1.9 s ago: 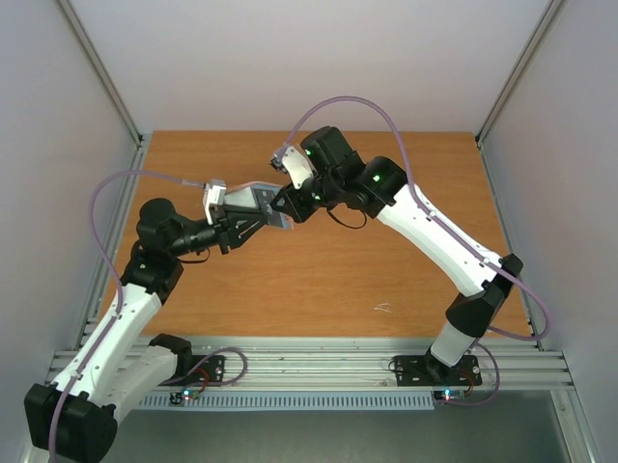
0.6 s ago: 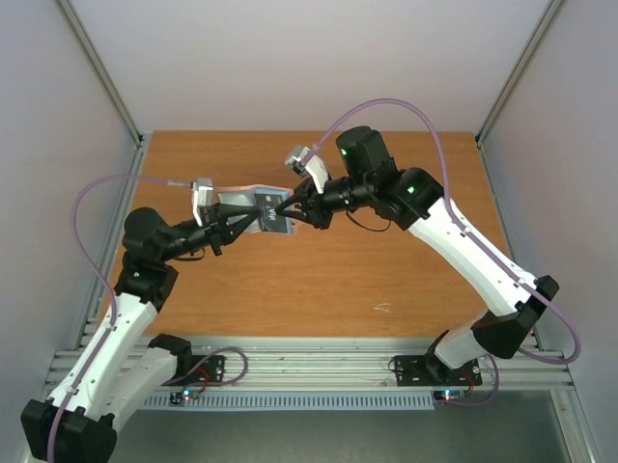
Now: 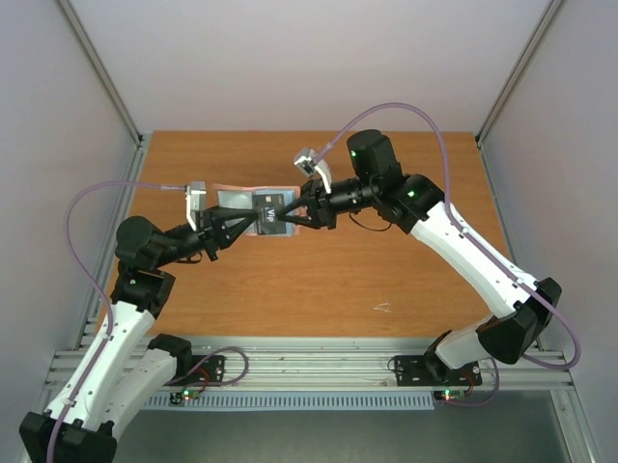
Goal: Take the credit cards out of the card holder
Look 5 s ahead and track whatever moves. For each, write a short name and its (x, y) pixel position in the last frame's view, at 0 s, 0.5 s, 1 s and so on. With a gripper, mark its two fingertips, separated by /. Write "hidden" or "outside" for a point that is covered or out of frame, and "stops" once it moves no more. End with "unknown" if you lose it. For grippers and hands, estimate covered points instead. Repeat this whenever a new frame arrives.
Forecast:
pink card holder: (257, 210) (264, 208) (266, 207) (261, 209) (258, 210) (258, 210) (258, 210) (296, 191) (326, 171) (329, 157) (320, 147)
black VIP card: (270, 214) (277, 211) (279, 210) (274, 212) (269, 213) (267, 213) (267, 213) (258, 211) (235, 216) (215, 225) (221, 229)
robot's left gripper: (256, 212)/(256, 212) (252, 211)/(252, 211) (251, 212)/(251, 212) (260, 215)/(262, 221) (261, 213)/(261, 213) (257, 214)/(257, 214) (254, 213)/(254, 213) (248, 209)/(248, 209) (228, 206)/(228, 206) (203, 231)/(203, 231) (214, 233)/(214, 233)
robot's right gripper: (278, 218)/(278, 207) (283, 213)/(283, 210) (296, 212)/(296, 209) (287, 214)/(287, 211) (284, 213)/(284, 209) (285, 215)/(285, 212) (285, 216)/(285, 213) (316, 203)/(317, 200) (349, 183)/(351, 182) (339, 160)/(341, 159) (327, 145)/(329, 143)

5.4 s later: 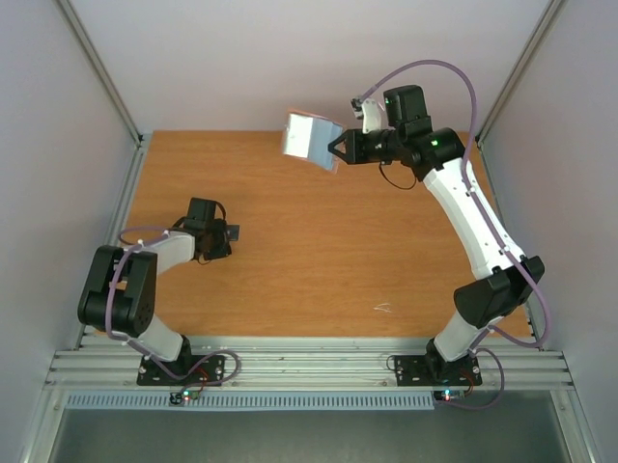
pink card holder: (313, 140) (295, 157) (277, 183) (257, 224) (252, 212) (249, 202) (248, 200) (249, 203) (247, 200) (248, 205) (246, 211)
robot's left gripper: (228, 246)/(226, 231) (220, 221)/(226, 191) (238, 204)/(252, 204) (243, 220)/(248, 224) (239, 215)/(239, 215) (239, 202)/(239, 202) (237, 196)/(247, 213) (251, 210)/(251, 210) (247, 208)/(247, 208) (251, 218)/(251, 218) (252, 223)/(252, 223)
robot's right gripper: (328, 145)/(330, 144) (319, 137)/(320, 136) (290, 203)/(291, 200) (280, 228)/(281, 225) (268, 212)/(272, 197) (255, 214)/(258, 188) (259, 201)/(259, 198) (259, 213)/(260, 197) (287, 212)/(292, 182) (282, 208)/(286, 178) (275, 211)/(275, 195)

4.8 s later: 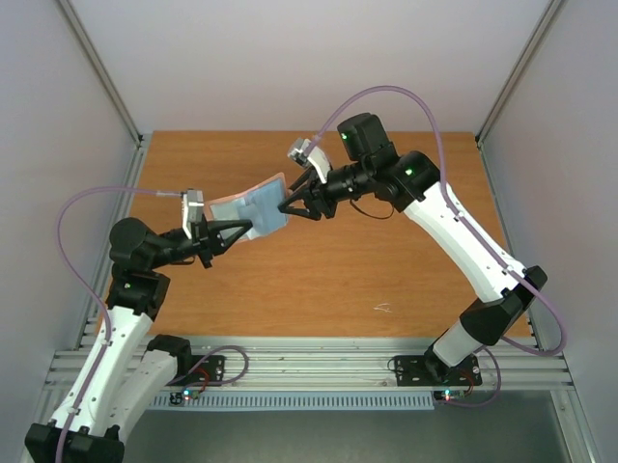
pink card holder: (247, 208) (243, 214) (242, 211) (236, 197) (237, 197) (241, 209) (240, 211) (240, 212) (238, 205) (231, 199) (229, 195)
robot's left gripper: (252, 221)/(252, 221) (251, 226)/(251, 226) (251, 226)/(251, 226) (238, 201)/(238, 202) (241, 206)/(241, 206) (241, 215)/(242, 215) (241, 216)/(241, 216) (241, 216)/(241, 216) (239, 210)/(241, 215) (235, 198)/(245, 221) (238, 206)/(239, 207)
robot's right gripper: (280, 211)/(280, 193) (265, 218)/(265, 193) (262, 223)/(261, 191) (263, 225)/(261, 201) (272, 212)/(276, 188) (289, 211)/(289, 167) (288, 224)/(281, 189) (277, 229)/(273, 208) (258, 211)/(258, 206) (241, 207)/(242, 203) (238, 200)/(239, 197)

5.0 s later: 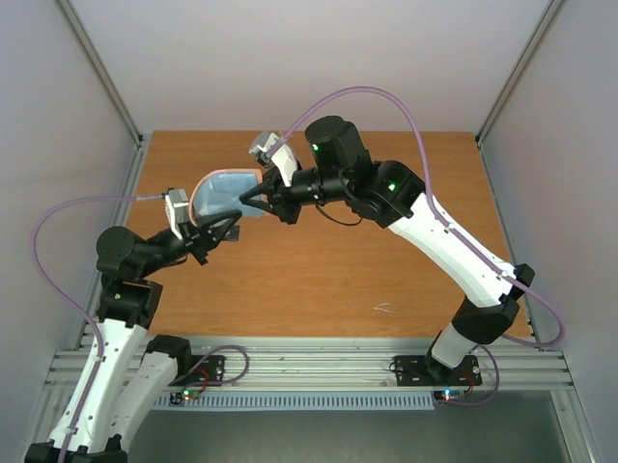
pink card holder: (229, 195) (227, 195) (226, 198) (253, 182) (279, 171) (252, 199) (242, 210) stops
robot's left gripper: (238, 206)/(239, 208) (238, 210)/(239, 211) (239, 215)/(240, 216) (222, 190)/(236, 206) (214, 193)/(233, 203) (212, 197)/(235, 208) (233, 208)/(240, 224) (236, 214)/(236, 215) (237, 218)/(237, 219) stops
robot's right gripper: (239, 201)/(239, 197) (268, 215)/(269, 188) (257, 213)/(257, 187) (262, 193)/(262, 191) (302, 185)/(303, 183) (276, 213)/(277, 211) (274, 221)/(274, 219) (273, 219)/(273, 212) (270, 220)/(271, 201) (286, 212)/(288, 186) (278, 220)/(279, 188)

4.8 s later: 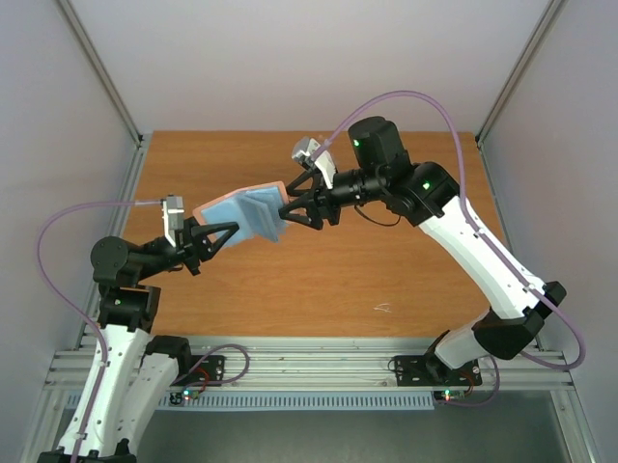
pink card holder: (242, 213) (242, 216) (240, 216) (238, 215) (228, 210) (226, 209) (231, 207) (238, 207) (238, 208) (237, 211) (233, 209)
robot's right gripper: (280, 218)/(280, 188) (279, 223)/(279, 186) (273, 238)/(275, 188) (255, 240)/(263, 188) (238, 239)/(251, 189) (232, 244)/(242, 194) (246, 223)/(255, 191) (270, 217)/(281, 174) (275, 213)/(285, 171) (265, 221)/(271, 180) (249, 231)/(257, 191)

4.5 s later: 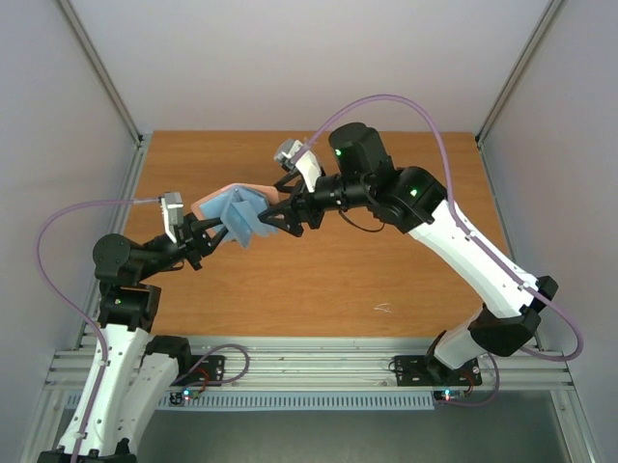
pink card holder: (237, 211) (233, 209) (229, 207) (224, 205) (233, 205) (235, 205) (240, 205) (245, 204) (245, 203) (245, 202) (251, 208)
robot's right gripper: (262, 223)/(268, 183) (247, 234)/(254, 194) (236, 230)/(246, 187) (242, 212)/(247, 197) (251, 199)/(251, 198) (252, 200)/(253, 199) (254, 198)/(254, 197) (260, 195)/(261, 194) (270, 200)/(283, 167) (266, 213)/(279, 172) (267, 217)/(271, 181)

